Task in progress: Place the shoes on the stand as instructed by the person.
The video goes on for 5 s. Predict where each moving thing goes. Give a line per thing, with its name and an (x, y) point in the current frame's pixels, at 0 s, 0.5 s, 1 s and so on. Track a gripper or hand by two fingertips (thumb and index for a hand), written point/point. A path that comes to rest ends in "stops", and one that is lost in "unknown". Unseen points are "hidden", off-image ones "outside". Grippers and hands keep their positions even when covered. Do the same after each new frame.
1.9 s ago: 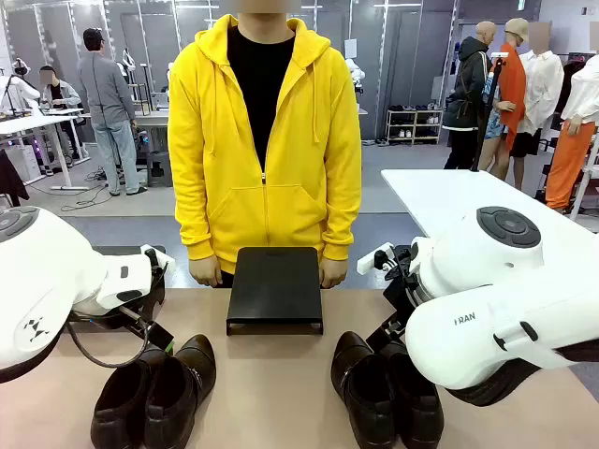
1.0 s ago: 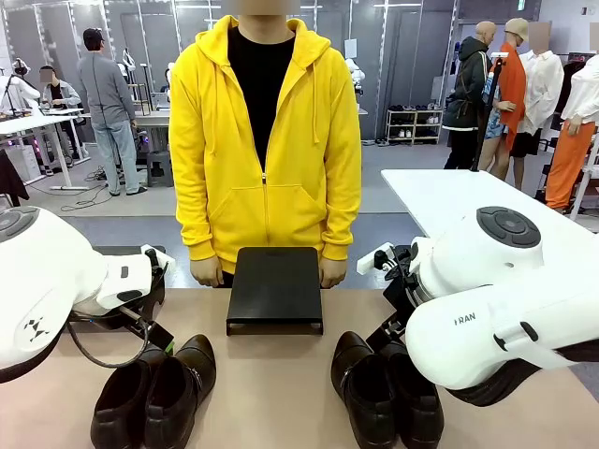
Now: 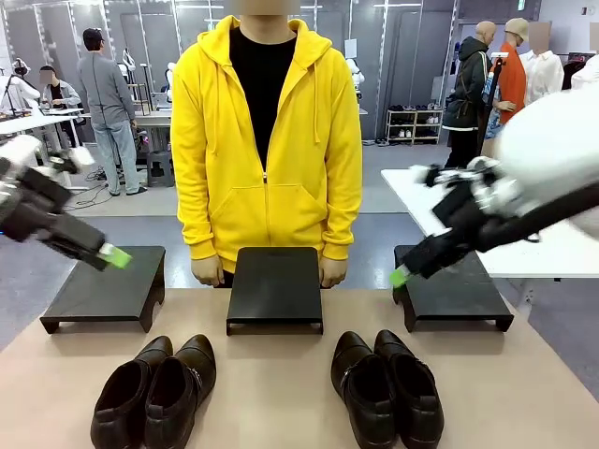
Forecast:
hand on the left: (224, 283)/(217, 286) (225, 282)/(218, 286) (226, 282)/(219, 286) (224, 274)/(217, 278) (223, 266)/(215, 269) (192, 248)/(176, 255) (153, 226)/(127, 240) (153, 231)/(128, 248) (155, 228)/(129, 243) (158, 225)/(131, 239) (160, 223)/(133, 234)
hand on the right: (321, 283)/(326, 287) (321, 283)/(327, 287) (322, 283)/(328, 287) (331, 283)/(337, 287) (341, 283)/(346, 287) (331, 282)/(337, 286) (317, 281)/(322, 285) (319, 279)/(323, 284) (325, 282)/(330, 287) (331, 285)/(337, 289) (336, 287)/(342, 291)
robot's left gripper: (133, 267)/(116, 266) outside/(0, 265) outside outside outside outside outside outside outside outside (70, 284)/(34, 286)
robot's right gripper: (417, 278)/(388, 286) (538, 279)/(540, 257) outside outside outside stops

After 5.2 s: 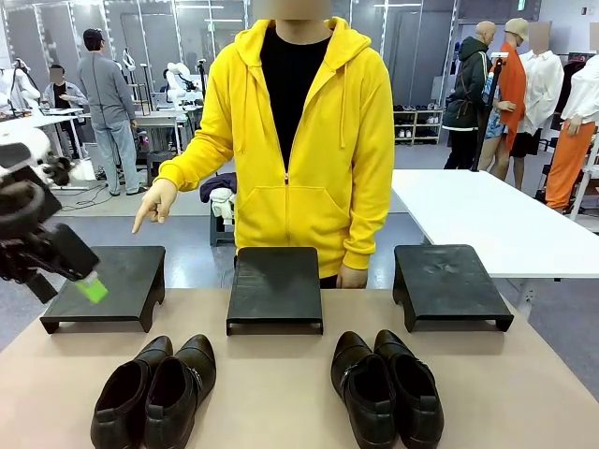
pair of black leather shoes: (153, 395) (153, 395) (153, 395) (153, 395) (153, 395) (153, 395) (153, 396) (143, 380) (111, 329) (91, 318) (75, 307)
hand on the left: (161, 223)/(134, 233) (163, 222)/(136, 232) (164, 221)/(136, 232) (164, 221)/(136, 232) (164, 220)/(136, 232) (164, 220)/(136, 232) (164, 220)/(137, 232) (163, 219)/(135, 231) (165, 217)/(137, 229) (167, 214)/(140, 227) (170, 212)/(143, 225)
robot's left gripper: (98, 299)/(54, 298) (127, 335)/(74, 332) (146, 363)/(91, 364) (159, 375)/(107, 377) (168, 383)/(118, 386) (150, 403)/(150, 403) (156, 406)/(145, 406) (148, 393)/(143, 394) (115, 343)/(110, 343) (72, 316)/(67, 315) (69, 319)/(65, 319)

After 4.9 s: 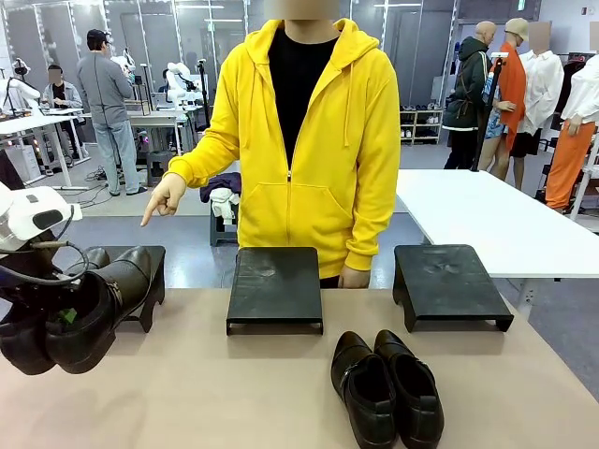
pair of black leather shoes: (75, 309) (75, 299) (78, 283) (88, 263) (98, 259) (99, 262) (101, 270) (103, 276) stops
hand on the left: (169, 212)/(142, 225) (172, 210)/(145, 223) (172, 206)/(144, 218) (169, 201)/(141, 213) (165, 195)/(136, 206) (163, 195)/(134, 205) (163, 196)/(134, 207) (165, 199)/(137, 210) (169, 203)/(146, 213) (177, 210)/(165, 219) (202, 240)/(193, 247)
hand on the right: (339, 287)/(344, 292) (338, 287)/(344, 292) (338, 287)/(344, 292) (339, 287)/(345, 292) (340, 287)/(345, 292) (340, 287)/(345, 292) (340, 287)/(345, 292) (340, 287)/(345, 292) (338, 287)/(344, 292) (334, 286)/(340, 291) (326, 283)/(332, 288)
robot's left gripper: (69, 317)/(65, 317) (69, 317)/(65, 317) (72, 296)/(67, 296) (84, 271)/(80, 271) (93, 268)/(90, 268) (95, 271)/(92, 271) (98, 278)/(95, 278) (111, 272)/(79, 271) (112, 266)/(76, 265) stops

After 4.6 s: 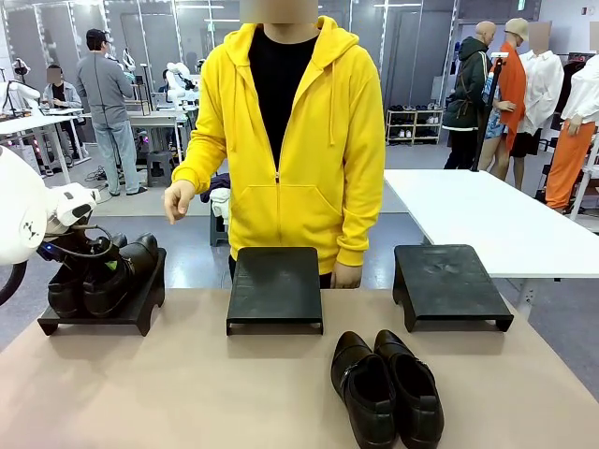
hand on the left: (182, 213)/(172, 224) (207, 247)/(199, 253) (224, 276)/(217, 280) (212, 285)/(205, 290) (218, 285)/(211, 289) (220, 284)/(214, 288) (207, 239)/(199, 245) (212, 190)/(204, 204) (260, 219)/(254, 239) (262, 217)/(257, 236) (263, 215)/(257, 233)
hand on the right: (332, 286)/(338, 291) (325, 283)/(330, 287) (319, 280)/(324, 284) (319, 280)/(323, 285) (320, 284)/(326, 288) (322, 285)/(329, 289) (322, 283)/(329, 287) (330, 279)/(335, 283) (347, 279)/(353, 283) (352, 278)/(358, 283) (354, 278)/(359, 283)
robot's left gripper: (113, 266)/(76, 264) (113, 266)/(76, 265) (111, 261)/(74, 259) (50, 206)/(13, 217) outside outside stops

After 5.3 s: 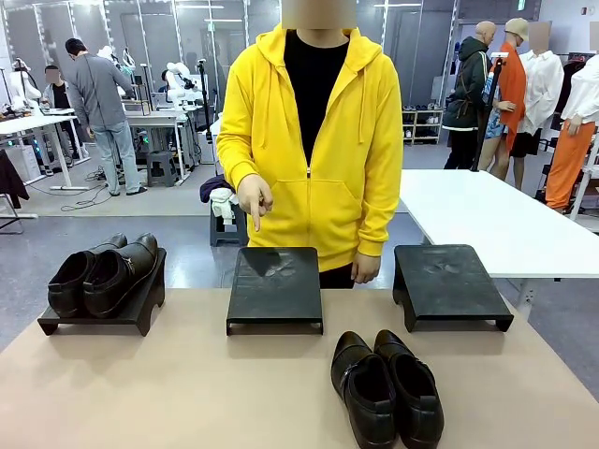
hand on the left: (263, 213)/(257, 231) (263, 212)/(257, 230) (250, 209)/(245, 227) (243, 208)/(241, 226) (243, 209)/(241, 228) stops
hand on the right: (353, 278)/(358, 283) (352, 277)/(358, 282) (326, 279)/(331, 284) (321, 278)/(327, 283) stops
robot's right gripper: outside outside outside outside (551, 317)/(575, 341) (527, 316)/(545, 346) (526, 314)/(545, 344) (515, 318)/(531, 348) (452, 317)/(449, 336) (407, 338)/(381, 350) (399, 362)/(364, 373)

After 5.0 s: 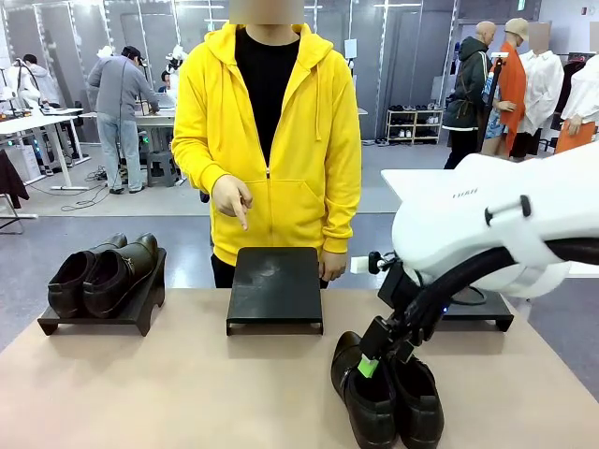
pair of black leather shoes: (387, 391) (387, 391) (387, 391) (385, 391) (381, 390) (373, 360) (366, 330) (361, 316) (357, 313) (334, 286) (307, 259)
hand on the left: (246, 210)/(245, 230) (245, 210)/(245, 229) (247, 210)/(247, 229) (249, 210)/(248, 230) (249, 210)/(248, 230) (249, 210)/(247, 230) (248, 210)/(247, 229) (251, 211)/(249, 230) (256, 213)/(254, 231) stops
hand on the right: (320, 276)/(326, 281) (320, 276)/(326, 281) (322, 275)/(327, 280) (323, 275)/(328, 280) (322, 276)/(328, 281) (323, 273)/(328, 278) (323, 269)/(329, 275) (325, 268)/(331, 274) (333, 268)/(338, 274) (342, 267)/(348, 273) (342, 269)/(348, 274)
robot's right gripper: (399, 362)/(364, 373) (408, 375)/(371, 387) (405, 382)/(371, 393) (400, 395)/(380, 403) (392, 400)/(388, 401) (393, 386)/(390, 387) (385, 327)/(382, 328) (371, 319)/(368, 320) (373, 324)/(370, 325) (341, 288)/(337, 289) (309, 265)/(305, 264)

